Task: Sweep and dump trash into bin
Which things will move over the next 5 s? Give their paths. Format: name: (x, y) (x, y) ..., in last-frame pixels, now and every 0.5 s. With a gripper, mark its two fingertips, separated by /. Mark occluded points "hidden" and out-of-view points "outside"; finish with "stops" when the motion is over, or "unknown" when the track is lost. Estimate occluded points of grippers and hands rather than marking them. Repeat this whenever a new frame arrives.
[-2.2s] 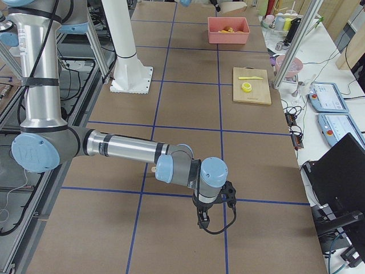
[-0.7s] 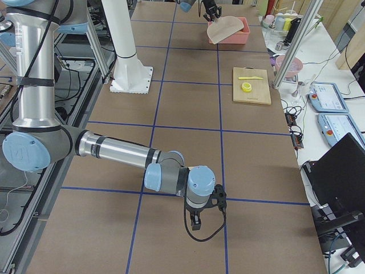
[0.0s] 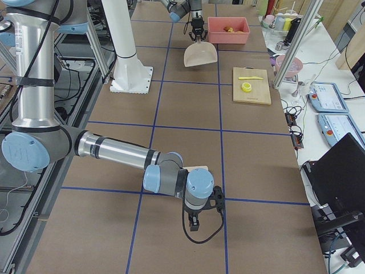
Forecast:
beige dustpan: (200, 54) (191, 58) (190, 60) (194, 60) (198, 60) (197, 63) (197, 65) stops
robot's left gripper: (201, 47)/(197, 48) (194, 53)/(190, 52) (193, 53)/(189, 52) (200, 53)/(196, 52) (201, 55)/(197, 54) (200, 58)/(196, 58) (199, 59)/(195, 59) (198, 60)/(194, 59) (201, 58)/(192, 57) (209, 47)/(197, 48) (223, 33)/(212, 37)

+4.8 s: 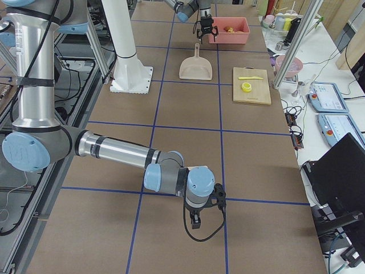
robot's left gripper: (218, 40)/(207, 43) (225, 22)/(216, 28) (219, 6)/(213, 12) (213, 0)/(208, 6) outside/(205, 5) (204, 0)/(201, 5) outside/(200, 1) stops

